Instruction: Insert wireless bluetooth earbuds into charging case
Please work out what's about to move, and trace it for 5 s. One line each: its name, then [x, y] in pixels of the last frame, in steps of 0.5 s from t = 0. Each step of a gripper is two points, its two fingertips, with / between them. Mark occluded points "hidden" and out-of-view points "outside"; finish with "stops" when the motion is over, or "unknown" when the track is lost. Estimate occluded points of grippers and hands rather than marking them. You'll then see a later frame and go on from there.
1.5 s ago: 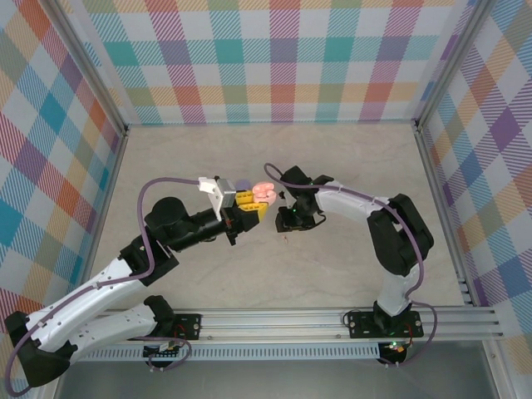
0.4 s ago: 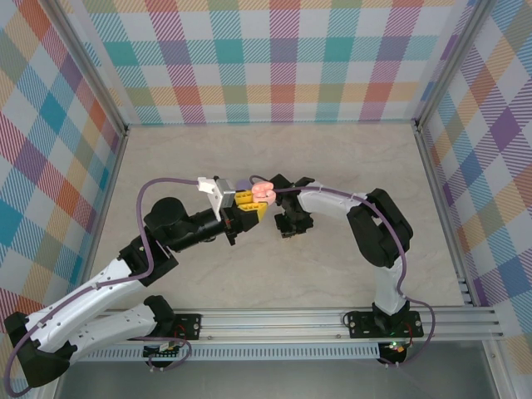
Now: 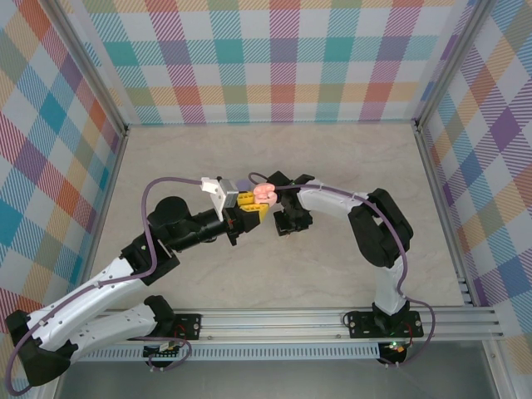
pink round charging case: [265, 195] [265, 196] [266, 196] [266, 196] [266, 196] [266, 196] [265, 196] [261, 193] [255, 190] [264, 196] [273, 201]
robot's left gripper: [262, 199]/[265, 204] [262, 199]/[266, 205] [262, 199]/[266, 205] [263, 200]/[266, 205] [263, 200]/[266, 205] [263, 200]/[266, 205] [263, 200]/[266, 205] [257, 196]/[261, 201] [252, 194]/[256, 196] [260, 202]/[264, 204] [275, 208]/[278, 211]
robot's right gripper: [286, 231]/[297, 228] [287, 231]/[295, 229] [289, 234]/[295, 233] [287, 234]/[296, 232] [287, 233]/[295, 232] [287, 231]/[295, 230] [289, 231]/[294, 230] [295, 229]/[300, 228] [301, 216]/[305, 216] [299, 199]/[303, 199] [291, 196]/[294, 195]

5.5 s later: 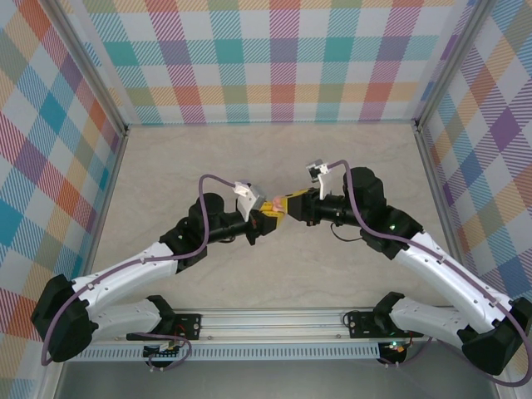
robot's right gripper: [284, 198]/[287, 196] [284, 200]/[287, 198] [283, 201]/[287, 198] [282, 202]/[286, 199] [281, 203]/[285, 200] [279, 204]/[283, 201] [281, 203]/[284, 201] [282, 202]/[285, 200] [280, 203]/[286, 199] [283, 203]/[292, 197] [308, 193]/[317, 191]

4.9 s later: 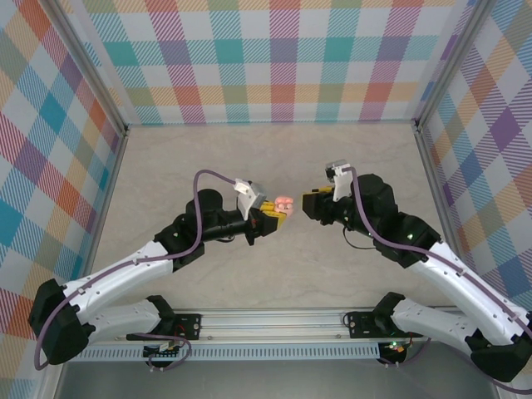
pink round charging case: [283, 206] [283, 209] [289, 212] [294, 213] [294, 206] [288, 191] hidden hidden hidden [286, 204] [286, 204]
robot's left gripper: [281, 210]/[283, 215] [281, 213]/[283, 218] [286, 215]/[288, 220] [292, 215]/[293, 220] [291, 208]/[293, 212] [282, 195]/[287, 197] [286, 199]/[290, 200] [283, 206]/[288, 206] [274, 207]/[291, 207] [243, 196]/[266, 199] [190, 195]/[220, 199]
robot's right gripper: [305, 193]/[315, 190] [305, 200]/[310, 199] [298, 203]/[301, 201] [301, 203]/[303, 201] [312, 200]/[319, 199] [329, 205]/[338, 205] [331, 207]/[341, 206] [331, 207]/[341, 206] [333, 206]/[349, 206] [352, 210]/[371, 211] [373, 210]/[393, 213]

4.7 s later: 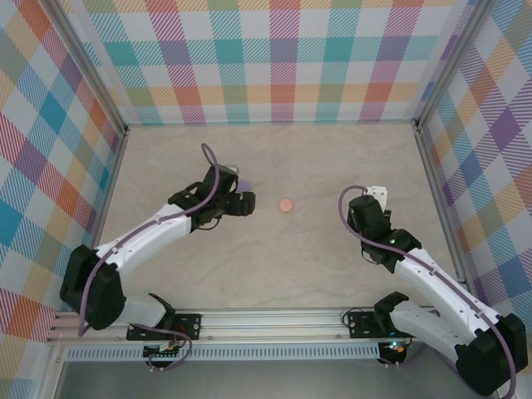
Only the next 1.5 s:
robot's left gripper: [220, 196]/[247, 200] [179, 198]/[209, 201] [162, 203]/[192, 203] [171, 196]/[200, 198]
robot's right gripper: [360, 208]/[380, 210] [379, 209]/[400, 214] [376, 205]/[400, 212] [366, 192]/[391, 197]

